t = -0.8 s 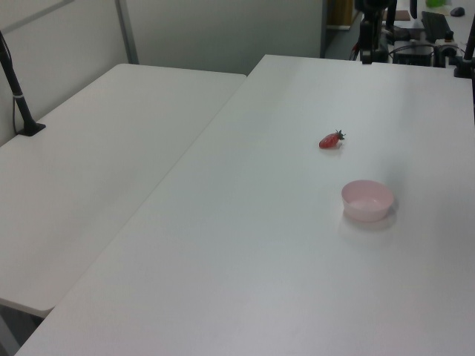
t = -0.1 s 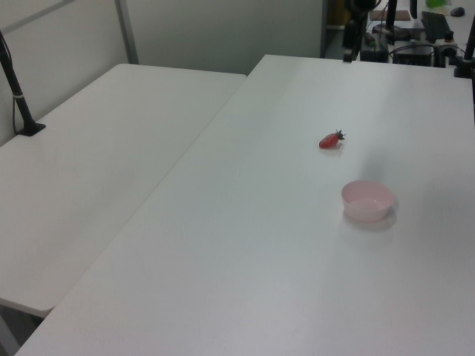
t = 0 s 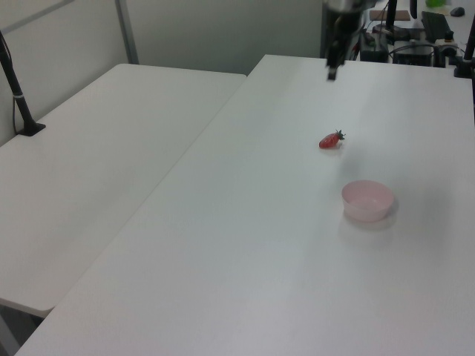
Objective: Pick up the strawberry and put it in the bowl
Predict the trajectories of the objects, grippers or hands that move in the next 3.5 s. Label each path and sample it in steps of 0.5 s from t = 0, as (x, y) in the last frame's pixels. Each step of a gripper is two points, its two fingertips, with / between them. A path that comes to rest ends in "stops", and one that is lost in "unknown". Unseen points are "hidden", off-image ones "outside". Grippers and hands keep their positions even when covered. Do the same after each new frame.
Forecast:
red strawberry: (331, 140) (331, 140) (331, 140) (330, 140) (330, 132) (346, 134) (369, 172) (372, 201)
gripper: (340, 67)/(332, 81) (318, 126)/(317, 144) (328, 132)/(329, 149) (331, 139)/(333, 146) (327, 133)/(329, 140) (342, 129)/(346, 136) (372, 171)/(377, 179) (365, 166)/(371, 187)

